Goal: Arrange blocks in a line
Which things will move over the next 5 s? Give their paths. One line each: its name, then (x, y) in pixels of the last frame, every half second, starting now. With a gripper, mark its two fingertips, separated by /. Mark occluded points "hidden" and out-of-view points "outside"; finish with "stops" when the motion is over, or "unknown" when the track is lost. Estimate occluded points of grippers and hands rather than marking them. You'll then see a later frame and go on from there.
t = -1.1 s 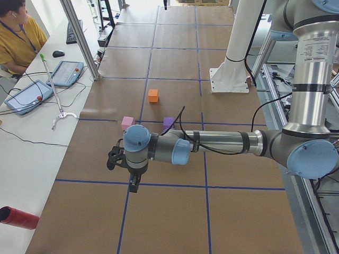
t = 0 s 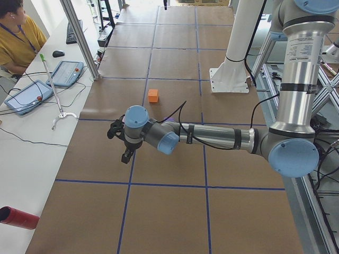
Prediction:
orange block: (153, 96) (153, 96) (153, 96) (153, 96) (151, 97) (148, 98) (144, 100) (145, 109) (148, 121) (149, 124) (150, 124)
left gripper: (124, 163)/(128, 159) (132, 127)/(134, 124) (140, 103)/(141, 100) (149, 100)/(149, 96) (153, 99)/(152, 95) (150, 102)/(150, 97) (148, 104)/(147, 99) (149, 114)/(149, 109) (152, 126)/(151, 121) (143, 137)/(144, 133) (132, 148)/(134, 146)

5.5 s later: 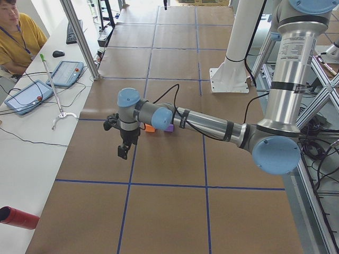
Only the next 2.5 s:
left gripper: (122, 158)/(126, 157) (129, 177)/(133, 175) (134, 187)/(137, 184) stops

